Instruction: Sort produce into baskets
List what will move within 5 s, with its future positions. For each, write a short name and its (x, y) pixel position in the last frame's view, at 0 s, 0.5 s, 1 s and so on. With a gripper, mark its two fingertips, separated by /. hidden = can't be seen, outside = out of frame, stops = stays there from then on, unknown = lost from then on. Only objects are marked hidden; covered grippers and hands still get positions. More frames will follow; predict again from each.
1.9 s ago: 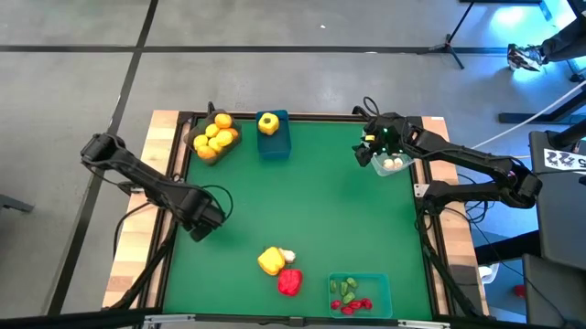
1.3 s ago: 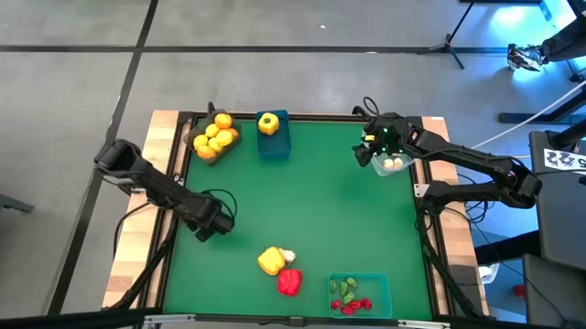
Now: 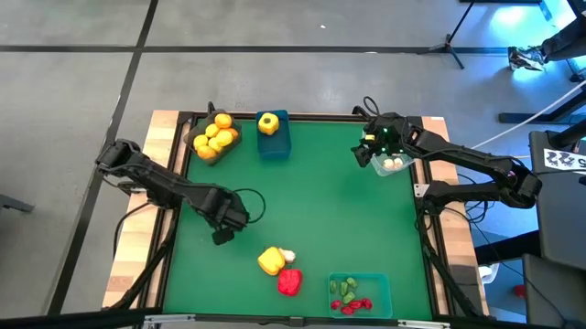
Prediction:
robot's left gripper: (217, 215)/(217, 217) (216, 211)/(216, 224) (195, 215)/(202, 228) (202, 215)/(203, 230) (209, 204)/(210, 218) (209, 208)/(210, 218) (206, 207)/(207, 215) (204, 208)/(204, 209) (211, 214)/(211, 214) (213, 219)/(213, 219) (200, 206)/(200, 206)
robot's right gripper: (351, 149)/(360, 142) (351, 149)/(360, 142) (351, 148)/(359, 141) (351, 148)/(359, 141) (351, 148)/(359, 140) (351, 148)/(359, 140) (351, 148)/(359, 140) (351, 148)/(359, 140) (351, 148)/(359, 140) (349, 150)/(356, 142) (325, 175)/(328, 166)

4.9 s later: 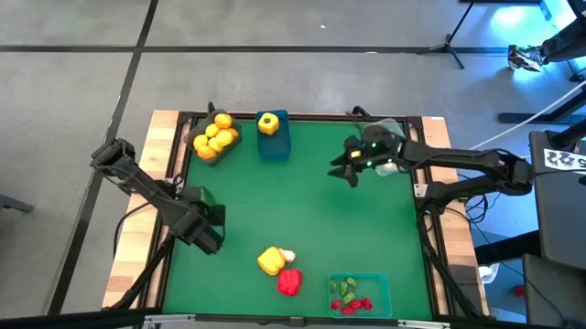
green bell pepper: (202, 198) (198, 194) (192, 188) (212, 183) (219, 180) (222, 185) (221, 197) hidden hidden (257, 183) (266, 178)
robot's left gripper: (196, 211)/(196, 211) (198, 198)/(198, 198) (211, 208)/(211, 208) (238, 181)/(238, 181) (214, 159)/(214, 159) (221, 163)/(221, 163) (270, 175)/(270, 175) (218, 181)/(218, 181) (200, 197)/(200, 197) (278, 197)/(278, 197) (268, 148)/(268, 148)
robot's right gripper: (329, 171)/(332, 163) (322, 181)/(325, 172) stops

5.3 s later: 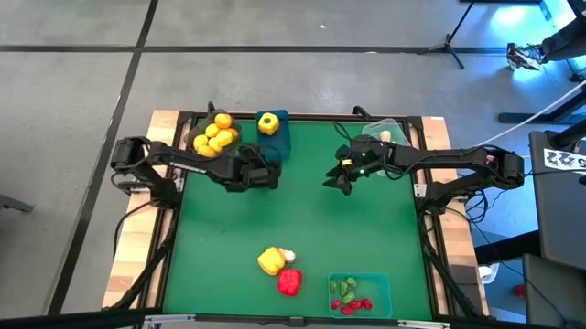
green bell pepper: hidden hidden hidden (259, 176) (260, 177) (262, 177) (264, 178) (266, 181) (268, 183) (268, 162) (268, 140)
robot's left gripper: (260, 151)/(260, 151) (299, 179)/(299, 179) (275, 166)/(276, 167) (246, 182)/(253, 194) (243, 166)/(253, 179) (243, 171)/(251, 184) (252, 172)/(259, 183) (257, 176)/(263, 187) (264, 180)/(268, 190) (269, 158)/(275, 169) (264, 125)/(272, 136)
robot's right gripper: (323, 184)/(326, 176) (323, 183)/(326, 176) (324, 185)/(327, 177) (316, 181)/(318, 170) (292, 182)/(294, 167) (275, 180)/(277, 164) (269, 183)/(271, 169) (270, 190)/(272, 176) (273, 195)/(273, 180) (276, 178)/(277, 163) (271, 146)/(273, 129)

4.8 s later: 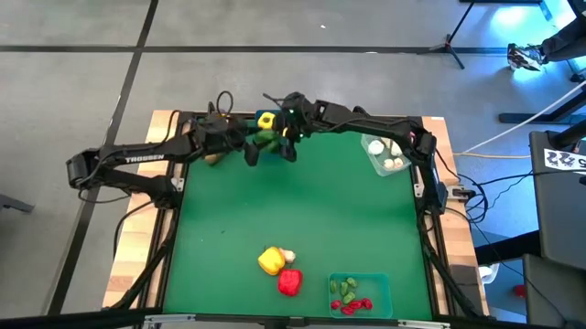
robot's left gripper: (265, 133)/(272, 144) (261, 122)/(270, 131) (261, 131)/(269, 140) (261, 126)/(268, 136) (258, 166)/(258, 179) (260, 227)/(255, 244) (266, 230)/(259, 246) (267, 234)/(256, 247) (270, 242)/(260, 252) (268, 246)/(261, 253) (268, 248)/(267, 249)
robot's right gripper: (270, 154)/(272, 138) (271, 142)/(275, 126) (271, 141)/(274, 126) (275, 139)/(278, 123) (305, 138)/(301, 120) (354, 147)/(351, 124) (353, 160)/(350, 137) (350, 167)/(347, 145) (348, 166)/(346, 144) stops

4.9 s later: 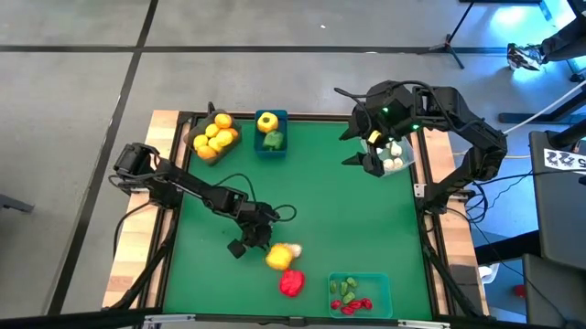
white garlic bulb: (294, 249) (298, 242) (301, 235) stops
robot's left gripper: (268, 247)/(266, 249) (268, 248)/(268, 248) (268, 234)/(267, 234) (271, 243)/(271, 243) (260, 267)/(260, 267) (271, 257)/(271, 257) (282, 243)/(282, 244) (277, 247)/(278, 258) (267, 253)/(268, 265) (272, 245)/(271, 258) (271, 245)/(272, 256)
robot's right gripper: (344, 164)/(343, 142) (344, 163)/(343, 141) (344, 163)/(343, 141) (345, 164)/(344, 142) (384, 153)/(382, 129) (432, 144)/(431, 119) (449, 141)/(450, 117) stops

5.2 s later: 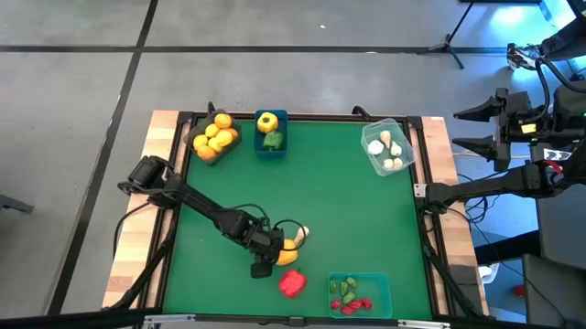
yellow bell pepper: (285, 251) (283, 237) (280, 192) (273, 136) (274, 119) (277, 122) stops
robot's left gripper: (271, 250)/(271, 257) (274, 250)/(274, 252) (280, 216)/(280, 217) (273, 147)/(274, 147) (280, 137)/(281, 138) (278, 137)/(280, 139) (274, 137)/(281, 142) (266, 136)/(274, 143) (288, 203)/(292, 213) (305, 237)/(309, 246) (305, 256)/(309, 264)
robot's right gripper: (449, 140)/(450, 118) (449, 140)/(450, 118) (449, 140)/(450, 118) (449, 140)/(450, 118) (449, 140)/(450, 118) (449, 139)/(451, 118) (449, 140)/(451, 118) (449, 140)/(451, 118) (449, 141)/(450, 119) (443, 156)/(444, 134) (451, 159)/(450, 138)

